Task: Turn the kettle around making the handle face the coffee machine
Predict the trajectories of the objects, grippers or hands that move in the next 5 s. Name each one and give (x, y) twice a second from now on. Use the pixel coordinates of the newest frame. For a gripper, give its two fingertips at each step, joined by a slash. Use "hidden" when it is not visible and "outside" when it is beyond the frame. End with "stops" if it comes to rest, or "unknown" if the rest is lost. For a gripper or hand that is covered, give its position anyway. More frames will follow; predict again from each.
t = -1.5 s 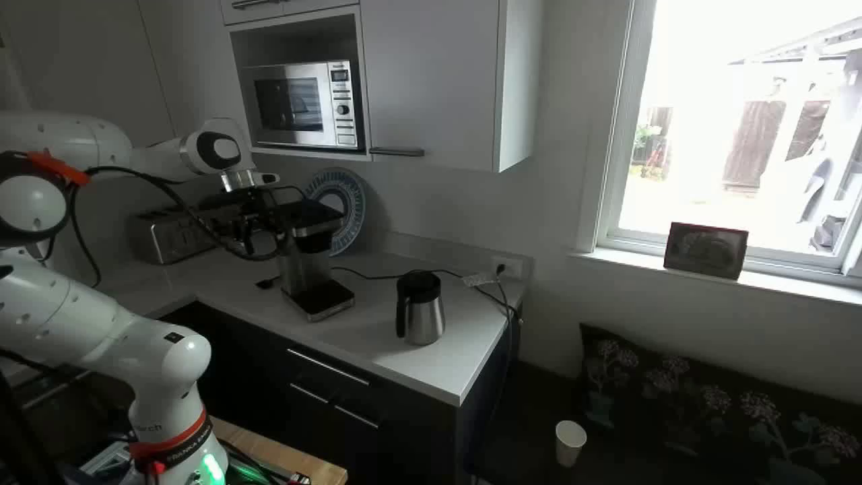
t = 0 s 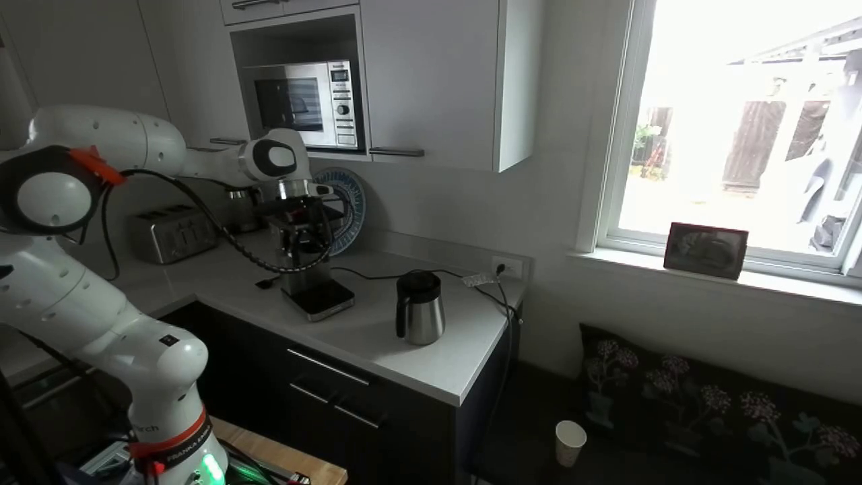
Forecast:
gripper: (327, 262)/(300, 266) (365, 271)/(336, 273) (367, 271)/(338, 273) (391, 285)/(364, 285) (405, 297)/(378, 295) (410, 304)/(383, 301) (416, 304)/(391, 300) (409, 307)/(398, 305) (407, 306)/(398, 304) (401, 302)/(394, 299) (395, 297)/(392, 294)

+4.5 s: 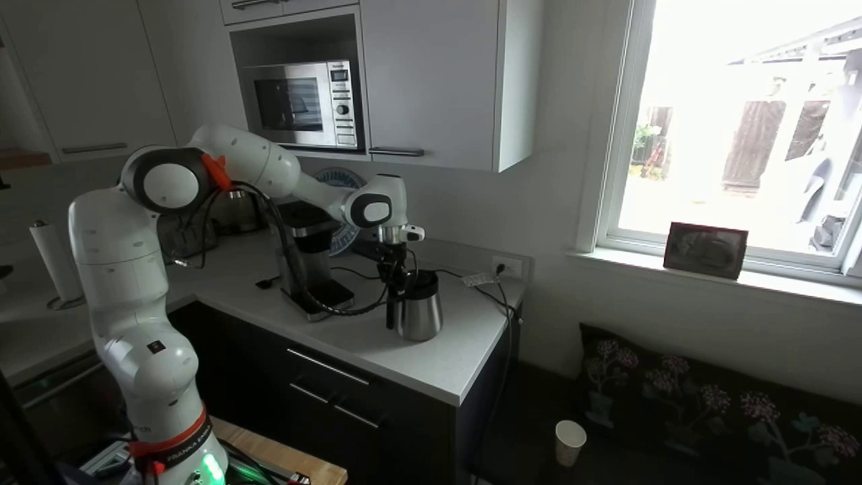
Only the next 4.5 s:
gripper: (400, 302)/(393, 299) (395, 297)/(392, 293) (396, 295)/(396, 291) (397, 293)/(399, 289) (401, 293)/(405, 288) (404, 281)/(408, 270) (406, 269)/(399, 259) (412, 260)/(393, 255) (418, 244)/(392, 246) (419, 239)/(392, 242)

